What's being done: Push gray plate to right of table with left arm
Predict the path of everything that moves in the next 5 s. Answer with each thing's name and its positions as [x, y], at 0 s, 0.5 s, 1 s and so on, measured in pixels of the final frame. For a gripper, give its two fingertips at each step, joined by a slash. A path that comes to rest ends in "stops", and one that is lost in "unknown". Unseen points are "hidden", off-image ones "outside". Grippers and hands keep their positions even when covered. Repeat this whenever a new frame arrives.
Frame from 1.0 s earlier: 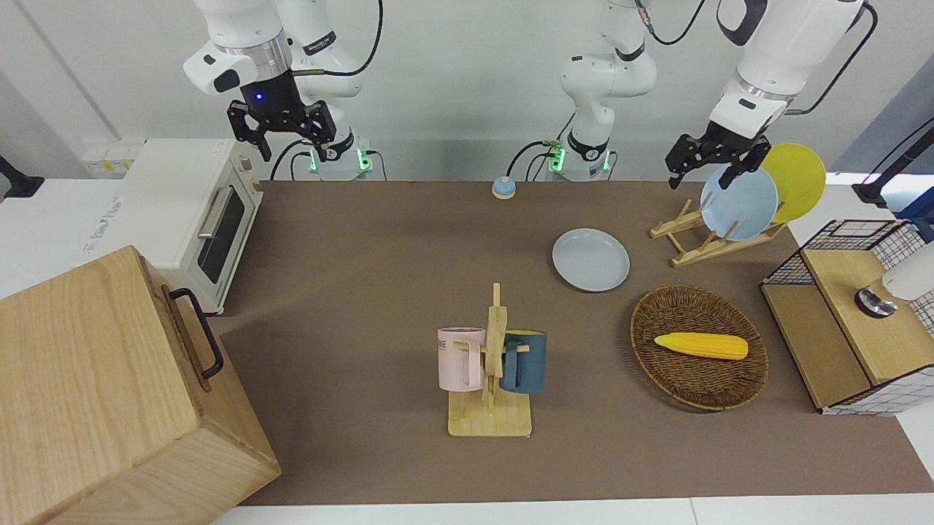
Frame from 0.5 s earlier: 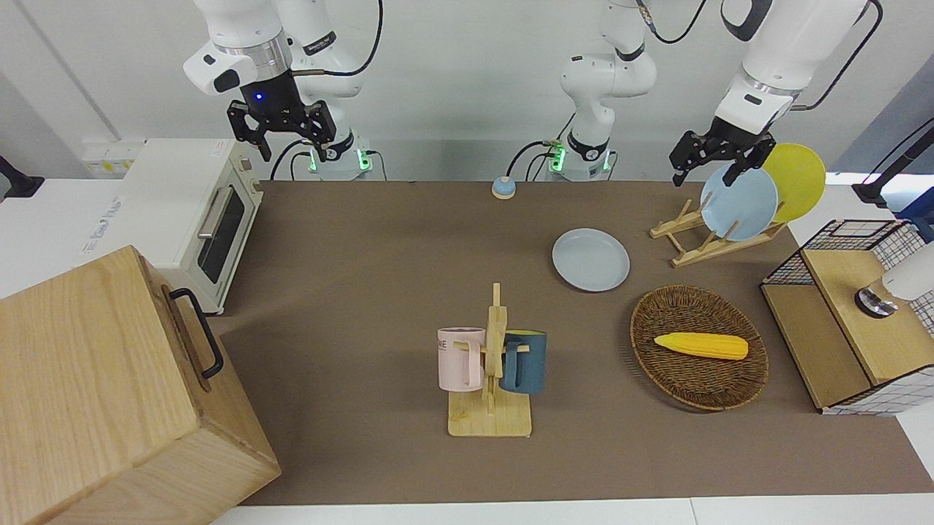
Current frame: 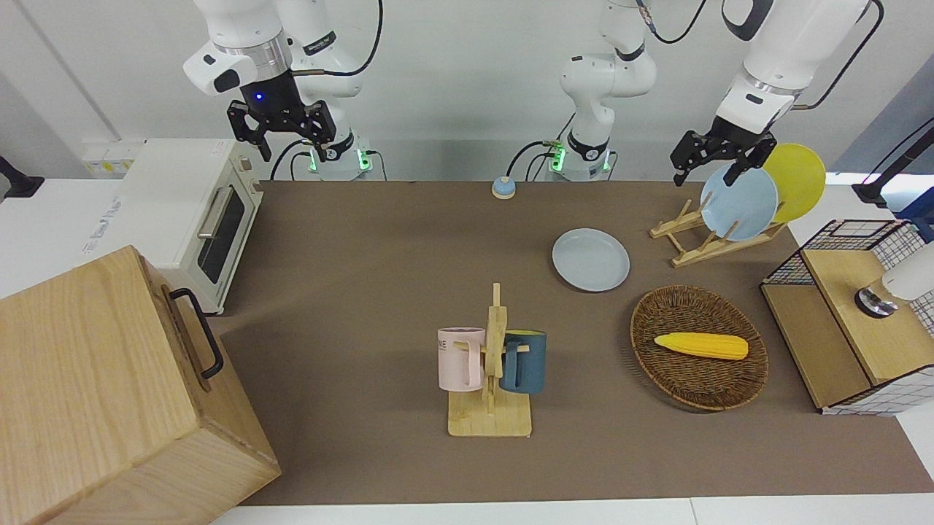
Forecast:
gray plate: [591, 260] [591, 260] [591, 260] [591, 260] [591, 260] [591, 260] [591, 260] [591, 260] [589, 260] [587, 261] [555, 259]
robot's left gripper: [678, 183]/[724, 182] [674, 178]/[722, 177] [668, 189]/[713, 187] [655, 210]/[695, 207] [641, 217]/[678, 215] [628, 236]/[662, 234] [616, 249]/[648, 247] [616, 254]/[640, 252] [622, 256]/[624, 256] [619, 256]/[619, 256] [583, 255]/[584, 255]

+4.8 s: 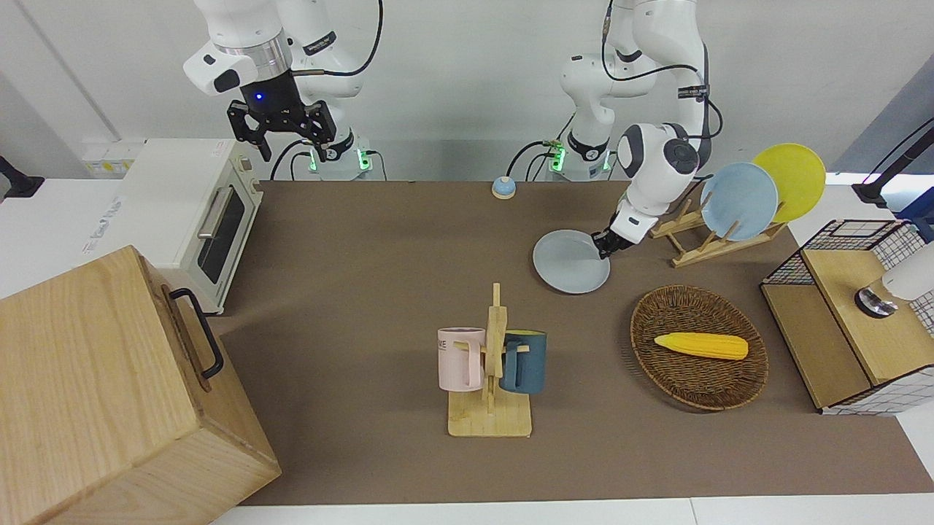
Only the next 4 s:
gray plate: [572, 261] [528, 256] [487, 253] [453, 253] [423, 251] stops
robot's left gripper: [600, 256]/[601, 256] [561, 252]/[562, 252] [521, 247]/[521, 247] [487, 249]/[488, 249] [454, 246]/[455, 246] [437, 246]/[459, 244] [455, 240]/[487, 237] [522, 226]/[558, 221] [597, 218]/[635, 215]

